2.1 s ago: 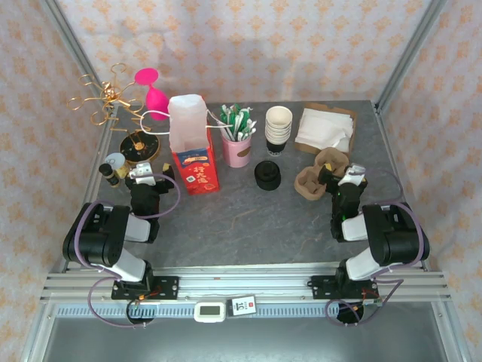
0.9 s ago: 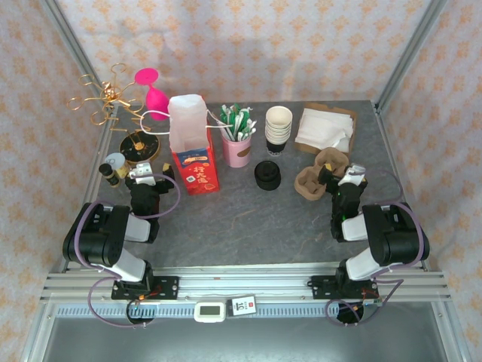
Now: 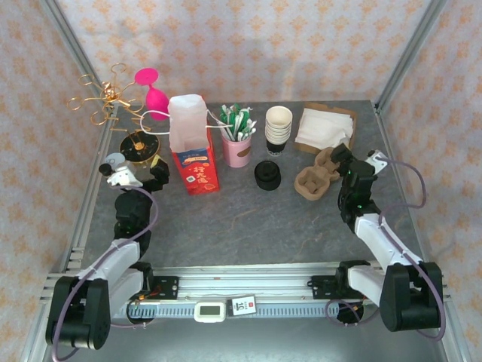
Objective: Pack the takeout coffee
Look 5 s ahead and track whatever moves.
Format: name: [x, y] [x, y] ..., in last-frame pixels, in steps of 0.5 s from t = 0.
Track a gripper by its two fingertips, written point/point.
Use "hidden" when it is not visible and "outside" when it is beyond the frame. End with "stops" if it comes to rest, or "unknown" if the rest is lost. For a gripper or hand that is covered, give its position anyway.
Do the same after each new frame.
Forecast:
black paper coffee cup: [278, 124] [278, 124] [278, 124] [278, 124] [278, 124] [277, 124] [279, 118] [283, 110] [287, 123] [290, 168] [291, 199]
robot's left gripper: [132, 164]/[157, 156] [148, 170]/[170, 162] [174, 178]/[198, 176] [202, 175]/[227, 178] [206, 171]/[232, 174] [207, 171]/[233, 175] [208, 170]/[233, 174] [211, 166]/[236, 171] [207, 165]/[233, 170] [212, 170]/[237, 175] [222, 172]/[247, 179]
robot's right gripper: [345, 147]/[364, 164] [329, 137]/[350, 154] [292, 120]/[315, 131] [285, 116]/[300, 121] [286, 116]/[295, 118] [289, 116]/[292, 117] [291, 114]/[291, 114] [294, 108]/[294, 108] [309, 103]/[309, 103] [310, 161]/[310, 161] [305, 191]/[305, 191]

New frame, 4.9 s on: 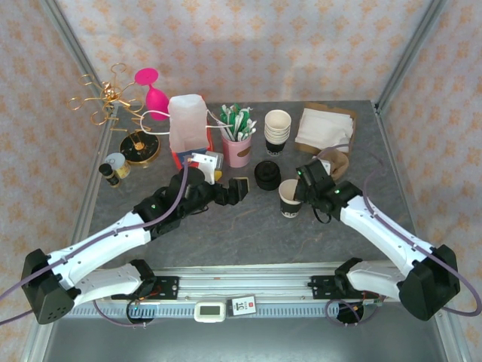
black cup lid: [267, 172] [267, 172] [267, 172] [267, 172] [267, 172] [267, 172] [267, 172] [268, 172] [269, 170] [275, 167] [286, 178]
robot's left gripper: [221, 173]/[246, 179] [224, 172]/[249, 179] [223, 172]/[248, 179] [212, 171]/[238, 176] [204, 176]/[230, 178] [200, 177]/[226, 178] [200, 177]/[226, 178] [200, 177]/[226, 178] [200, 177]/[226, 178] [205, 180]/[230, 181] [217, 182]/[241, 184]
robot's right gripper: [306, 189]/[306, 189] [304, 192]/[305, 192] [296, 179]/[308, 181] [270, 165]/[290, 166] [259, 167]/[285, 167] [257, 169]/[280, 169] [257, 169]/[279, 170] [259, 169]/[278, 169] [259, 166]/[278, 167] [262, 157]/[281, 159] [281, 174]/[302, 176]

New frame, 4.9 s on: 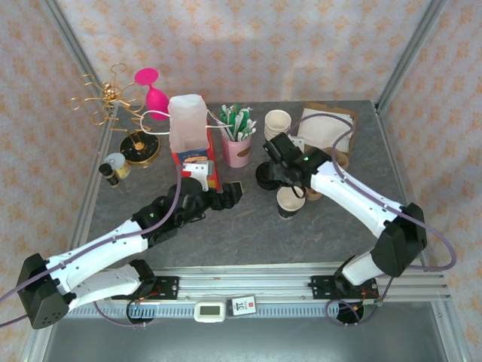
black paper coffee cup: [290, 201] [290, 201] [290, 201] [290, 201] [290, 201] [290, 201] [290, 201] [303, 204] [307, 206] stops
black cup lid: [285, 173] [291, 194] [290, 196] [290, 197] [290, 197] [290, 197] [291, 197] [303, 199] [308, 201] stops
robot's left gripper: [215, 182]/[239, 183] [223, 185]/[247, 186] [224, 185]/[248, 187] [224, 185]/[248, 187] [224, 185]/[248, 187] [224, 185]/[248, 187] [225, 186]/[249, 188] [227, 184]/[251, 187] [228, 183]/[252, 187] [229, 180]/[253, 184] [226, 171]/[251, 176]
robot's right gripper: [278, 170]/[299, 171] [283, 191]/[303, 192] [281, 193]/[302, 194] [281, 195]/[303, 196] [281, 192]/[304, 193] [282, 193]/[302, 194] [283, 194]/[302, 195] [296, 195]/[317, 199] [301, 197]/[325, 203] [302, 192]/[328, 199] [299, 170]/[323, 176]

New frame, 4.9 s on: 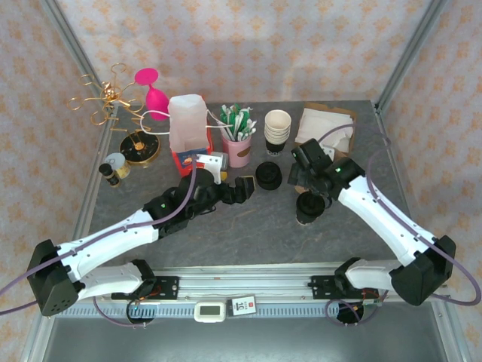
brown pulp cup carrier: [322, 173] [322, 173] [322, 173] [322, 173] [322, 173] [324, 173] [332, 172] [334, 170] [334, 173] [332, 172] [335, 165]
robot's left gripper: [226, 174]/[251, 178] [237, 167]/[263, 173] [247, 166]/[272, 173] stops
robot's right gripper: [298, 176]/[324, 182] [315, 158]/[332, 166] [316, 165]/[330, 174] [318, 165]/[329, 173] [318, 167]/[326, 173] [321, 168]/[328, 173] [331, 167]/[338, 171] [333, 165]/[341, 169] [330, 170]/[339, 173] stops

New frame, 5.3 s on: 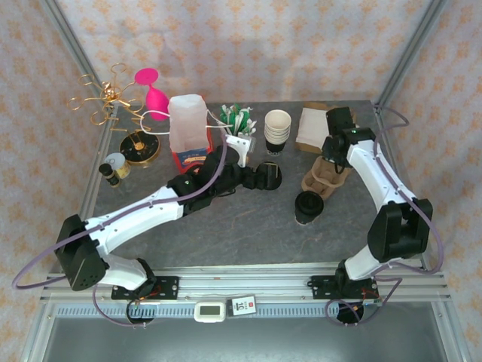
brown pulp cup carrier: [337, 161] [325, 151] [298, 150] [285, 153] [285, 154] [286, 156] [291, 153] [287, 150] [282, 147] [276, 145] [255, 149]
red paper bag: [193, 146] [193, 146] [193, 146] [193, 146] [194, 147] [199, 158] [230, 183] [235, 187] [234, 185] [233, 184] [230, 184]
robot's left gripper: [248, 158]/[274, 166] [207, 138]/[238, 141] [155, 132]/[181, 128] [162, 130]/[179, 128] [174, 137]/[174, 137] [172, 152]/[173, 152] [210, 178]/[210, 178] [222, 178]/[222, 178] [216, 171]/[216, 171] [212, 178]/[212, 178] [199, 175]/[209, 171]
robot's right gripper: [332, 156]/[340, 159] [321, 142]/[330, 145] [292, 150]/[301, 151] [280, 152]/[288, 152] [280, 154]/[288, 154] [278, 154]/[286, 154] [285, 151]/[293, 152] [280, 145]/[287, 146] [273, 143]/[280, 143] [273, 143]/[279, 144] [250, 148]/[256, 148]

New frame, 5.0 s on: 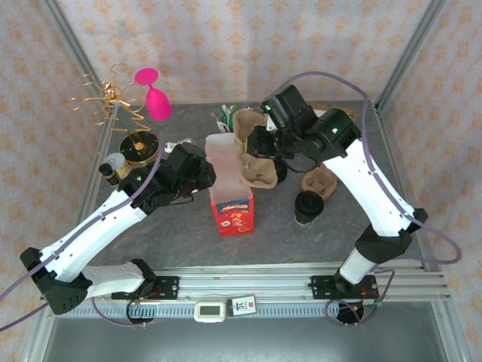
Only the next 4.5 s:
brown pulp cup carrier: [255, 149] [233, 158] [230, 159] [232, 162] [233, 163] [231, 162] [231, 163] [233, 168] [233, 169] [230, 172]
robot's left gripper: [200, 175]/[209, 172] [205, 167]/[209, 166] [207, 166]/[207, 166] [206, 165]/[206, 165] [204, 170]/[209, 168] [208, 168]/[209, 168] [210, 168]/[210, 168] [210, 167]/[210, 167] [210, 164]/[210, 164] [205, 165]/[207, 164]
robot's right gripper: [251, 148]/[256, 148] [229, 157]/[235, 158] [227, 158]/[233, 159] [232, 160]/[237, 160] [231, 162]/[236, 162] [231, 161]/[236, 161] [229, 160]/[233, 160] [234, 167]/[238, 167] [233, 167]/[238, 167] [229, 171]/[233, 171]

